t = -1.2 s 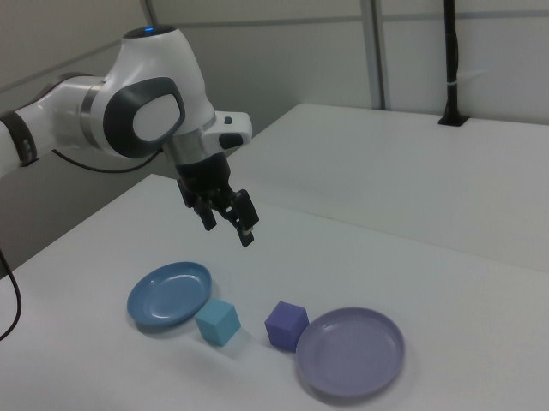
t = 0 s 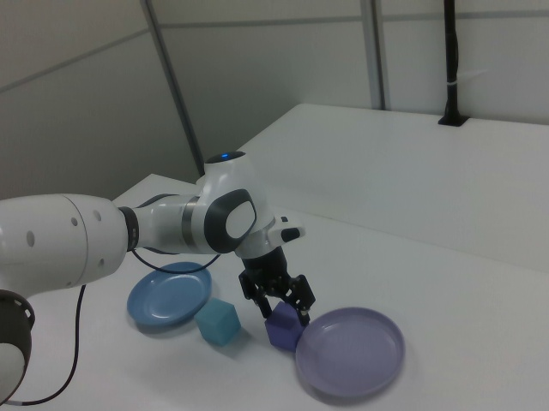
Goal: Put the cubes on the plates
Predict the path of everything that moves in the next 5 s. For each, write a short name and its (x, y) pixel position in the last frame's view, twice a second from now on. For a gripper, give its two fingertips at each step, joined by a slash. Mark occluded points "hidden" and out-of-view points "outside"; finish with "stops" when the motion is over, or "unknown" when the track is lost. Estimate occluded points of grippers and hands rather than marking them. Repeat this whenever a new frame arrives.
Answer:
purple cube: (287, 326) (312, 330) (337, 334) (353, 336) (359, 336) stops
light blue cube: (218, 322) (218, 322) (218, 322) (218, 322) (218, 322) (218, 322) (218, 321) (218, 316) (208, 304) (183, 283) (179, 288)
gripper: (305, 323)/(270, 317) (304, 331)/(280, 327) (320, 317)/(297, 309) (369, 342)/(335, 327) (328, 314)/(292, 302) (242, 311)/(207, 303) (226, 321)/(191, 314) (224, 328)/(196, 323) (223, 308)/(201, 304) (178, 284)/(159, 281) (180, 295)/(156, 293)

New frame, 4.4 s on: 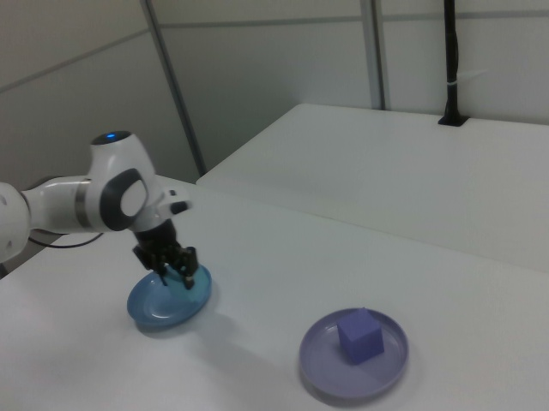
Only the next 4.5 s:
light blue cube: (184, 282) (180, 286) (176, 291) stops
gripper: (191, 287)/(171, 284) (178, 293)/(158, 290) (180, 275)/(151, 272) (221, 244)/(194, 232) (253, 269)/(223, 251) (252, 268)/(222, 251) (253, 269)/(223, 253) (257, 269)/(227, 252) stops

